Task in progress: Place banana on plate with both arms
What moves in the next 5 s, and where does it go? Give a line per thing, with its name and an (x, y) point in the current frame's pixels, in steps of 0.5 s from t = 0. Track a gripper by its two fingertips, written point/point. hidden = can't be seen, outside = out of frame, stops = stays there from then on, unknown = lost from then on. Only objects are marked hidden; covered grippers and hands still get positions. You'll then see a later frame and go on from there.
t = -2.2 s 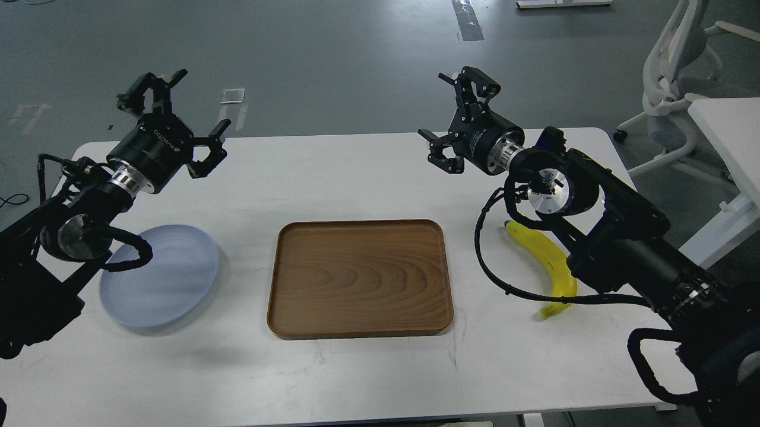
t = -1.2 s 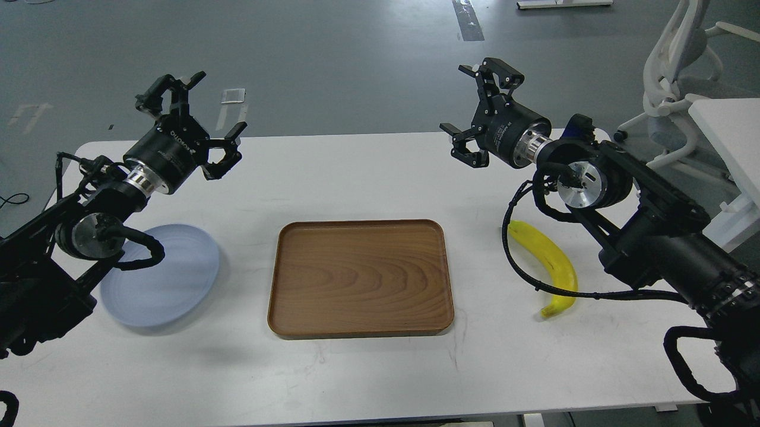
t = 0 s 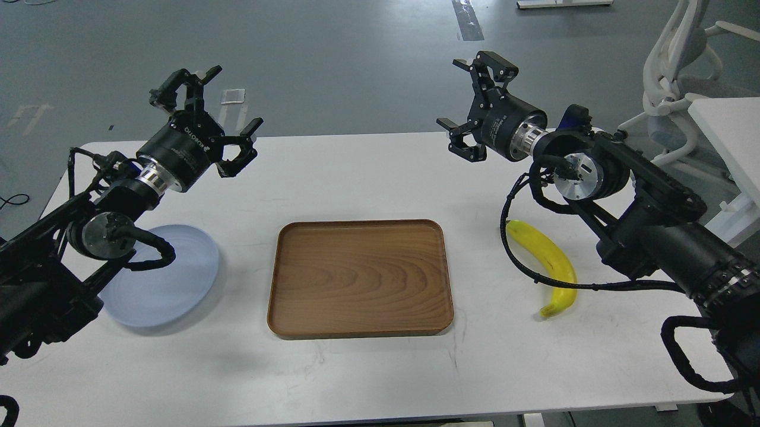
light blue plate: (160, 276) (160, 276) (160, 276) (160, 276) (160, 276) (160, 276) (161, 276) (161, 275) (159, 274) (154, 272) (183, 246)
robot's left gripper: (214, 65)/(255, 112) (202, 52)/(230, 100) (207, 108)/(200, 141) (131, 148)/(104, 169) (96, 190)/(57, 204) (97, 233)/(54, 239) (111, 250)/(70, 253) (110, 259)/(75, 263) (108, 266)/(93, 267) (99, 262)/(99, 262) (130, 235)/(130, 235)
robot's right gripper: (457, 63)/(440, 117) (456, 62)/(439, 116) outside/(429, 54) outside/(423, 42) (474, 48)/(454, 103) (481, 75)/(459, 126) (482, 73)/(460, 124) (481, 69)/(459, 120) (483, 69)/(461, 120) (484, 69)/(462, 120) (484, 47)/(461, 101)

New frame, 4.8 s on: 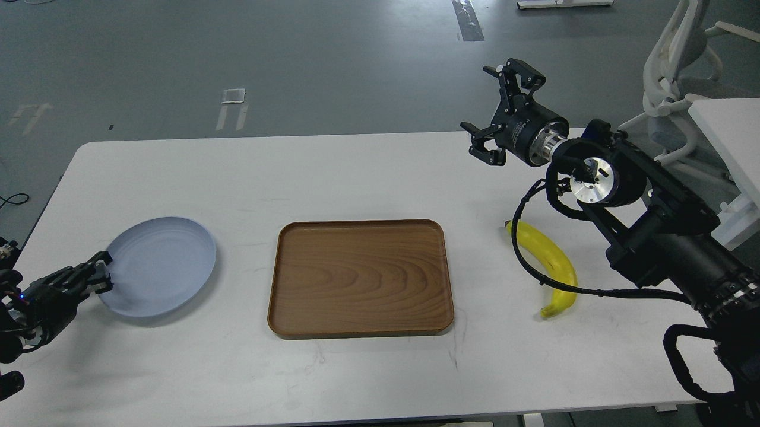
light blue plate: (157, 267) (241, 206) (333, 220) (352, 247) (352, 263) (363, 273) (367, 277) stops
robot's left gripper: (110, 252)/(110, 252) (207, 183)/(207, 183) (299, 195)/(299, 195) (318, 220)/(318, 220) (315, 231)/(315, 231) (334, 238)/(315, 233) (328, 175)/(299, 180) (253, 38)/(268, 88) (232, 35)/(254, 86) (226, 38)/(254, 89) (219, 40)/(248, 91)
robot's right gripper: (487, 68)/(464, 119) outside/(452, 52) outside/(447, 29) outside/(448, 34) outside/(449, 37) outside/(451, 39) outside/(453, 44) (488, 33)/(478, 90) (533, 137)/(564, 157) (539, 229)/(574, 231) (535, 258)/(556, 256)

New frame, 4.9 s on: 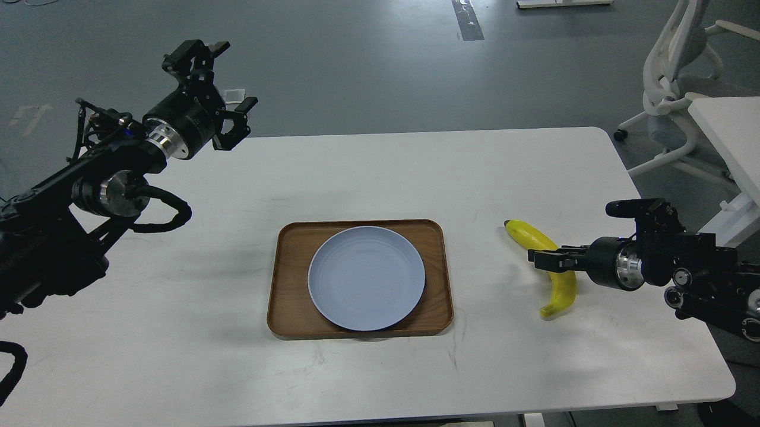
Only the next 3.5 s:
yellow banana: (550, 263) (544, 247) (449, 199) (388, 246) (386, 260) (385, 269) stops
robot's left gripper: (221, 39)/(250, 90) (216, 49)/(245, 98) (214, 46)/(242, 96) (195, 46)/(224, 96) (192, 45)/(222, 95) (192, 44)/(223, 93) (202, 53)/(237, 102) (197, 65)/(232, 112)
robot's right gripper: (532, 254)/(557, 252) (537, 236)/(542, 235) (440, 194)/(444, 191) (379, 243)/(384, 237) (382, 261)/(402, 237) (344, 177)/(379, 163) (460, 2)/(444, 62) (477, 13)/(452, 70)

